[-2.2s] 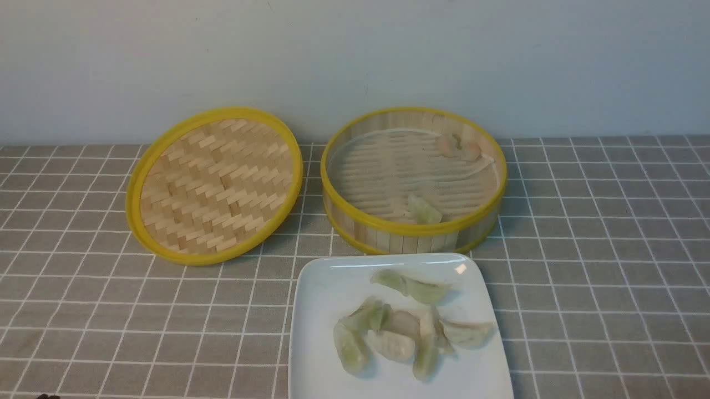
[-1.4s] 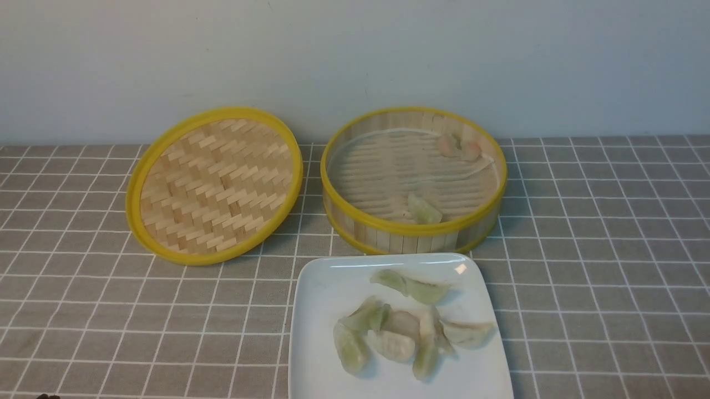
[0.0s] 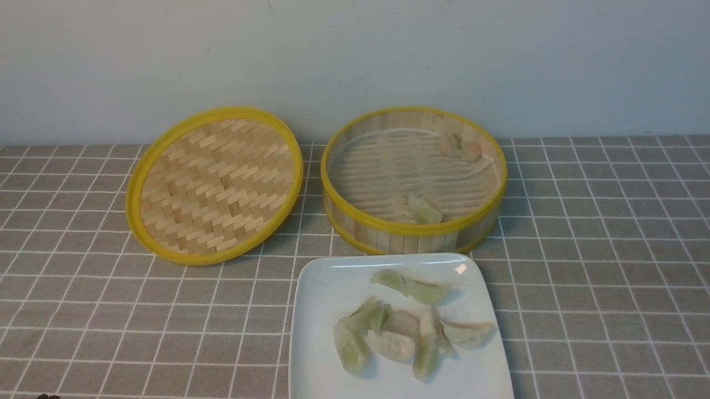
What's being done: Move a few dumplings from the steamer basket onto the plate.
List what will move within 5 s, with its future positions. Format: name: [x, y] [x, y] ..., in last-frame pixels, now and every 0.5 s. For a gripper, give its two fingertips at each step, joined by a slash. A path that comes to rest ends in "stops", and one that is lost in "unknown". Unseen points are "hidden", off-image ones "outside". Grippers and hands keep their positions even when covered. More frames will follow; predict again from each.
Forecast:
pale pink dumpling: [446, 145] [446, 145] [446, 145] [446, 145] hidden hidden [426, 135] [426, 133] [427, 133] [430, 131] [432, 130]
robot's right gripper: outside [590, 162]/[590, 161] [446, 114]/[447, 114] [457, 150]/[482, 145] [447, 153]/[479, 148] [457, 146]/[475, 143] [469, 158]/[469, 158] [464, 136]/[473, 135] [458, 144]/[482, 144] [463, 140]/[485, 140] [469, 150]/[485, 149]

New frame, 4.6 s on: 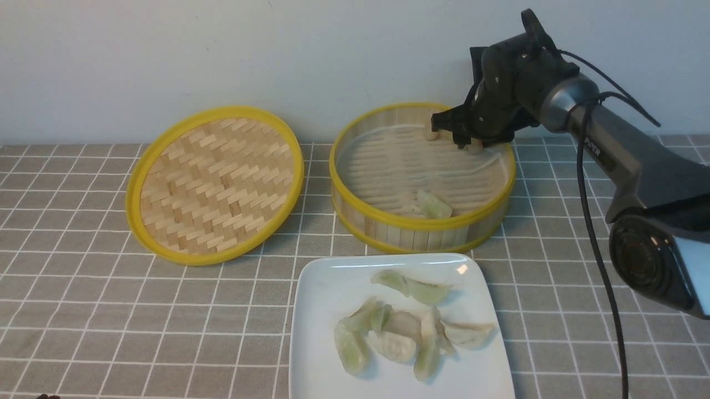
pale pink dumpling: [475, 143] [473, 138] [473, 135] hidden hidden [328, 297] stops
robot's right gripper: [464, 140]/[486, 139] [470, 150]/[482, 148] [458, 110]/[471, 106] [370, 111]/[384, 108] [325, 307]/[337, 299] [329, 298]/[358, 275] [409, 94]/[445, 82] [429, 120]/[460, 116] [427, 130]/[457, 123] [405, 135]/[434, 132] [424, 136]/[452, 129]

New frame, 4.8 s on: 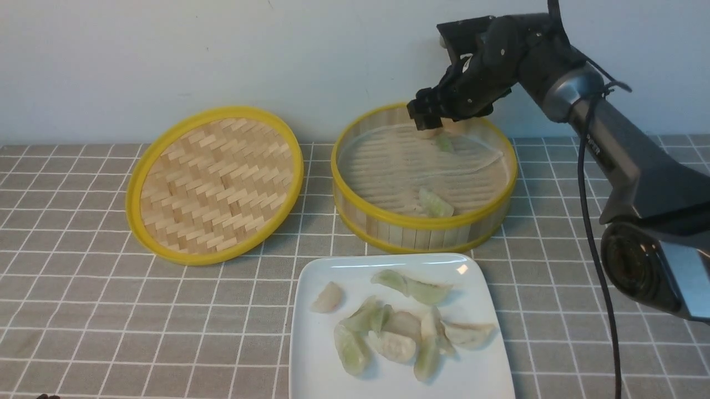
small green dumpling: [445, 141] hidden hidden [437, 248] hidden hidden hidden [396, 398] stops
robot's right gripper: [421, 122]/[451, 115] [439, 145]/[453, 141] [452, 127]/[458, 125] [446, 137]/[452, 135] [441, 366]/[448, 361] [382, 375]/[412, 354] [429, 224]/[430, 223] outside outside outside outside

